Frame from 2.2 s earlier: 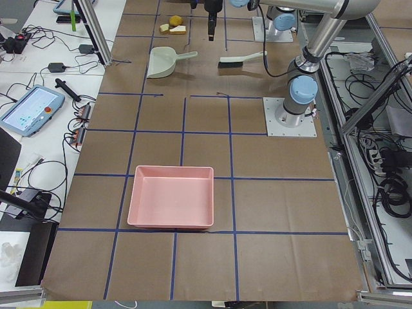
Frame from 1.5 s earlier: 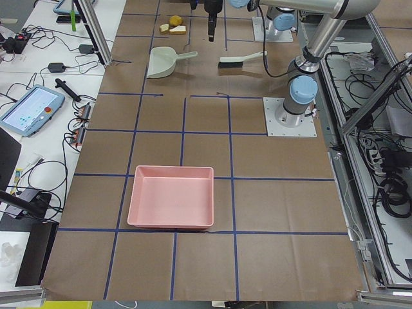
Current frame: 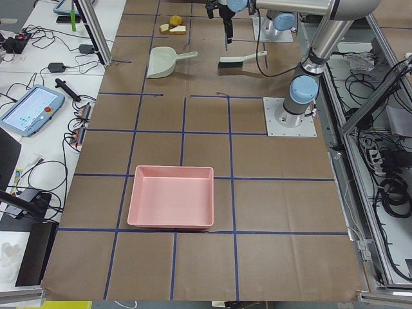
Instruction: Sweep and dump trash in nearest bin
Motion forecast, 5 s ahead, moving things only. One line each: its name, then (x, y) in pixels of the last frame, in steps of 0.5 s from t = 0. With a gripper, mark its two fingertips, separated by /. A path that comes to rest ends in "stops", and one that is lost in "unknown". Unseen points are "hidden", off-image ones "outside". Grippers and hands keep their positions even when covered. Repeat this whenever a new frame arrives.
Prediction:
robot's left gripper: (228, 44)/(226, 34) (243, 45)/(240, 37) (254, 48)/(250, 40) (256, 54)/(250, 46) (256, 56)/(250, 48) (255, 56)/(252, 47) (255, 59)/(253, 50) (256, 60)/(253, 52) (258, 62)/(254, 55) (259, 58)/(258, 55) (257, 54)/(255, 51)

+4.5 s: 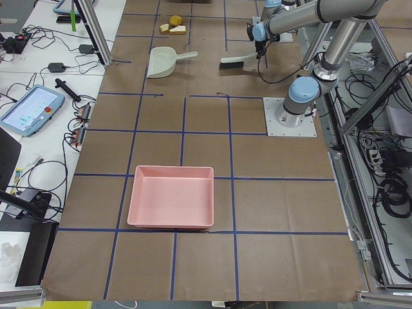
white hand brush with black bristles: (241, 61) (238, 58) (233, 56) (223, 59) (218, 64) (212, 70) (218, 69) (221, 68) (219, 70) (216, 72) (214, 73)
robot's left gripper: (259, 58)/(258, 55) (256, 54)/(255, 51) (252, 55)/(251, 52) (242, 60)/(241, 57) (233, 64)/(233, 61) (230, 70)/(230, 67) (240, 67)/(239, 64) (246, 66)/(246, 62) (240, 67)/(239, 64) (238, 69)/(237, 65) (236, 69)/(235, 66)
robot's right gripper: outside outside outside outside outside (195, 6)/outside (188, 17)/(188, 7) (183, 29)/(183, 19) (186, 47)/(185, 37) (189, 54)/(188, 44) (183, 58)/(182, 48)

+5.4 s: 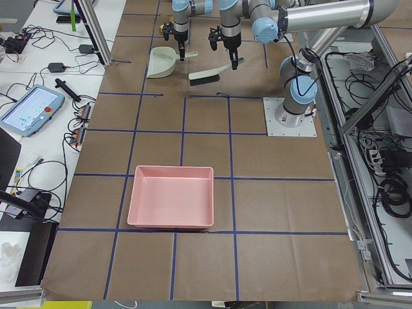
pale green dustpan: (166, 61) (166, 61) (166, 61) (166, 60) (165, 57) (164, 54) (163, 44) (161, 27) (164, 18) (168, 10) (172, 2)
robot's right gripper: (183, 62)/(182, 51) (183, 64)/(183, 54) (183, 63)/(183, 53) (183, 63)/(184, 54) (184, 61)/(184, 57) (183, 57)/(183, 53) (181, 45)/(181, 41) (179, 29)/(179, 25) (179, 9)/(178, 6) outside outside

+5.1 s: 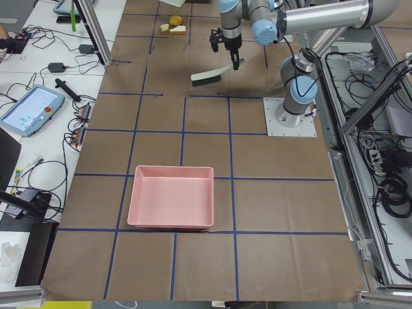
white hand brush with black bristles: (215, 74) (215, 73) (211, 68) (206, 63) (200, 56) (192, 48) (184, 39) (181, 34) (179, 31) stops
pale green dustpan: (173, 1) hidden hidden hidden (178, 4) (177, 6) (175, 8) stops
robot's left gripper: (236, 70)/(236, 67) (236, 70)/(235, 66) (235, 67)/(235, 63) (229, 64)/(229, 60) (222, 59)/(222, 55) (215, 53)/(216, 50) (203, 42)/(204, 40) (197, 35)/(197, 33) (194, 33)/(195, 31) stops

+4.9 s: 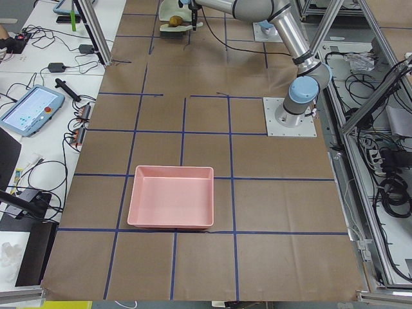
white hand brush with black bristles: (178, 30) (179, 26) (181, 21) (183, 12) (184, 14) (185, 20) (185, 23) (185, 17) (185, 12) (186, 13) (188, 17)
round orange-yellow food item: (176, 21) (175, 18) (175, 17) hidden hidden hidden (180, 10) (178, 8) stops
robot's left gripper: (194, 31)/(195, 30) (196, 27)/(196, 24) (198, 19)/(198, 16) (202, 11)/(202, 7) (203, 7)/(203, 3) (201, 19)/(200, 16) (202, 24)/(202, 22) (202, 17)/(202, 14) (203, 9)/(202, 5) (203, 13)/(202, 9) (205, 17)/(205, 14)

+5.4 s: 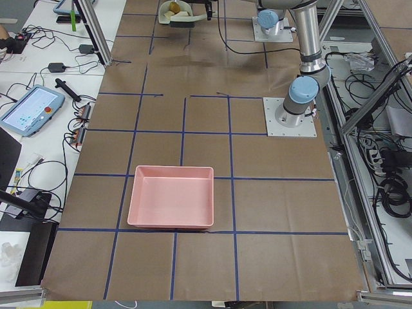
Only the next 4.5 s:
white hand brush with black bristles: (190, 20) (204, 33) (218, 46) (232, 59) (234, 61) stops
pale green dustpan: (175, 11) (176, 9) (176, 7) (176, 5) (180, 2) (183, 0) hidden hidden hidden hidden
small yellow sponge piece: (169, 15) (169, 11) (169, 8) (169, 5) hidden hidden hidden hidden hidden hidden
piece of bread: (182, 15) (182, 12) (182, 8) (183, 5) hidden hidden hidden hidden hidden hidden
robot's left gripper: (212, 24)/(211, 21) (232, 41)/(231, 38) (245, 56)/(244, 54) (251, 59)/(251, 57) (252, 60)/(252, 57) (253, 61)/(253, 59) (253, 62)/(253, 59) (253, 62)/(252, 59) (252, 62)/(250, 53) (240, 51)/(238, 40)
robot's right gripper: outside (179, 1)/(175, 1) outside outside outside outside outside outside outside outside

